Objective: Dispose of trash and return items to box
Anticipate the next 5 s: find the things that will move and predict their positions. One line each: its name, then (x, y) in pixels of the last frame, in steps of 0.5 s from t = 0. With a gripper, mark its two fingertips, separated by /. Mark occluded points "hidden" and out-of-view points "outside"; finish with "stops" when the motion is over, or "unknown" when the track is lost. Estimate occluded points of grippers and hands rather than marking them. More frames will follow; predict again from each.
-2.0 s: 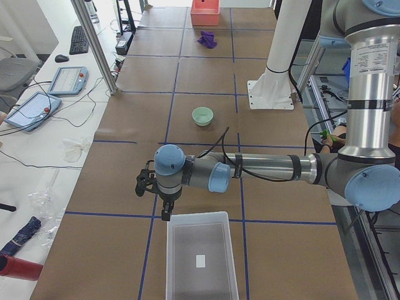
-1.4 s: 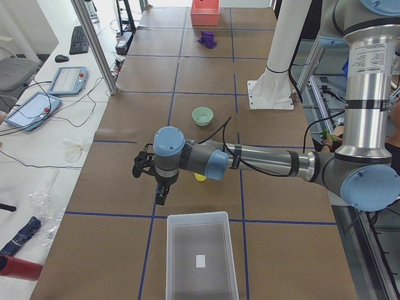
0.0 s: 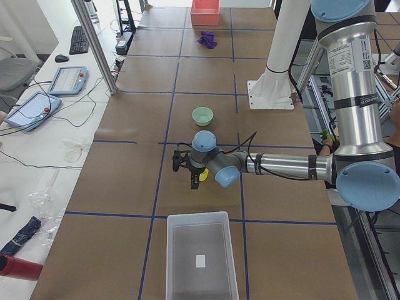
yellow cup: (201, 173) (201, 173) (201, 173) (201, 171) (200, 162) (200, 153) (197, 146) (188, 147) (179, 147) (172, 160) (165, 183)
robot's left gripper: (193, 186)/(193, 169) (196, 186)/(197, 169) (198, 185)/(199, 169) (199, 183)/(199, 173) (198, 170)/(198, 170) (203, 155)/(203, 155) (197, 153)/(197, 152) (189, 151)/(189, 151) (178, 150)/(179, 149) (165, 164)/(166, 163) (157, 183)/(157, 183)
robot's right gripper: (201, 1)/outside (201, 1)/outside (201, 1)/outside (200, 1)/outside (200, 1)/outside (199, 7)/(200, 4) (198, 20)/(200, 16) (199, 29)/(201, 25) (202, 38)/(204, 33) (205, 41)/(207, 35) (206, 41)/(207, 37)

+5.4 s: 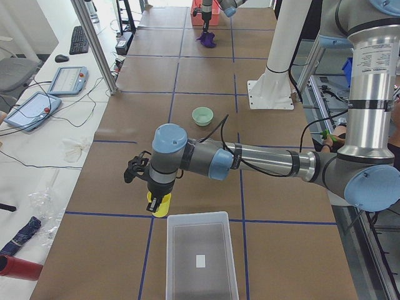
yellow cup: (159, 204) (171, 216) (183, 228) (190, 233) (193, 234) (196, 234) stops
purple cloth: (207, 39) (203, 28) (200, 17) (198, 10) (198, 7) (198, 4) (200, 2) (203, 2) (204, 6) (202, 11) (202, 11)
robot's left gripper: (155, 210)/(156, 209) (163, 231)/(164, 230) (178, 241)/(179, 240) (189, 238)/(190, 238) (193, 240)/(193, 239) (184, 236)/(189, 224) (161, 211)/(172, 191) (164, 174)/(171, 155) (177, 150)/(181, 133) (186, 139)/(190, 123) (198, 123)/(198, 109)
robot's right gripper: (206, 36)/(206, 36) (204, 21)/(204, 21) (198, 5)/(198, 4) outside outside outside outside outside outside outside outside

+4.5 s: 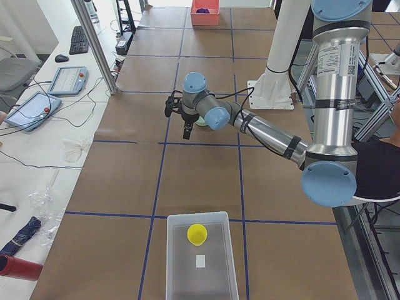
light green bowl: (202, 116) (202, 116) (202, 116) (202, 116) (199, 111) (195, 106) (188, 122) (178, 155) (167, 188) (183, 236) (192, 263)
robot's left gripper: (186, 139)/(190, 123) (198, 123)/(198, 109) (204, 125)/(203, 112) (205, 128)/(203, 118) (204, 127)/(203, 122) (202, 116)/(202, 115) (186, 114)/(186, 114) (173, 140)/(173, 139) (160, 193)/(160, 192) (178, 250)/(178, 249) (194, 279)/(194, 277)
robot's right gripper: outside outside outside outside outside (197, 1)/outside (197, 5)/(197, 0) stops

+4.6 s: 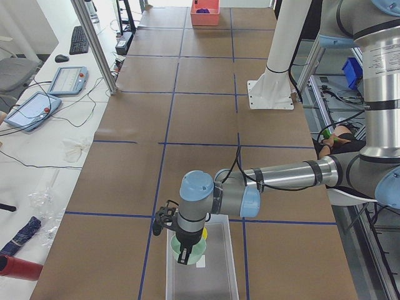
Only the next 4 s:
light green bowl: (188, 249) (193, 267) (197, 284) stops
robot's left gripper: (184, 260)/(184, 260) (194, 283)/(196, 276) (186, 281)/(192, 258) (177, 243)/(182, 219) (171, 218)/(176, 195) stops

